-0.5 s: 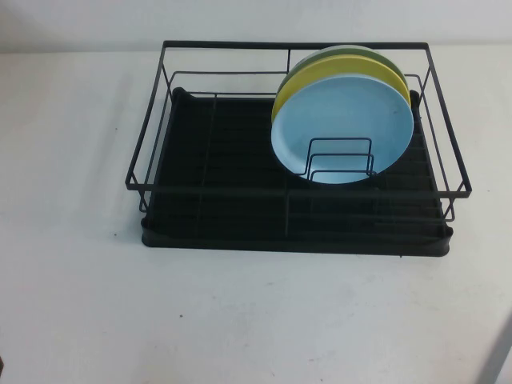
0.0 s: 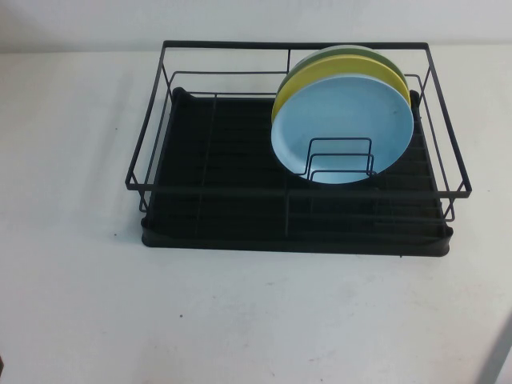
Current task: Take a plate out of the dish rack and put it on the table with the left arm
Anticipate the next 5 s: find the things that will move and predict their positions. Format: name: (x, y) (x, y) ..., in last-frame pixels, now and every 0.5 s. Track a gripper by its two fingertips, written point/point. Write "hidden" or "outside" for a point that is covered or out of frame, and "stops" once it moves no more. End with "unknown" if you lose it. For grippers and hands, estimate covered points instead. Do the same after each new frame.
light blue plate: (342, 129) (342, 129) (342, 129) (342, 129) (342, 129) (342, 129) (347, 114) (355, 89) (354, 102) (317, 270) (296, 335)
robot's left gripper: (2, 360)/(2, 360) outside (8, 323)/(8, 323) (54, 185)/(54, 185) (231, 93)/(233, 97) (303, 54)/(325, 92) (323, 81)/(344, 114) (330, 90)/(334, 96) outside (270, 188)/(273, 190) (227, 292)/(231, 293)

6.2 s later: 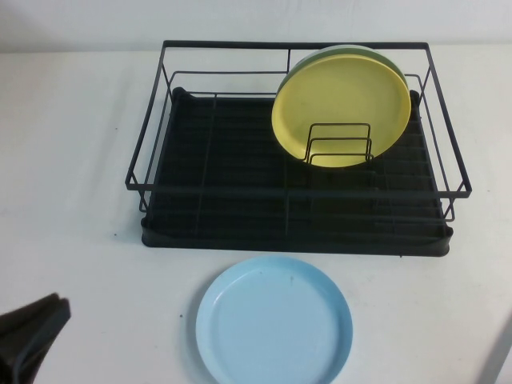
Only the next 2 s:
robot's left gripper: (73, 296)/(74, 296) (36, 345)/(37, 345) (37, 348)/(38, 348) (13, 361)/(14, 361) (26, 361)/(26, 361)

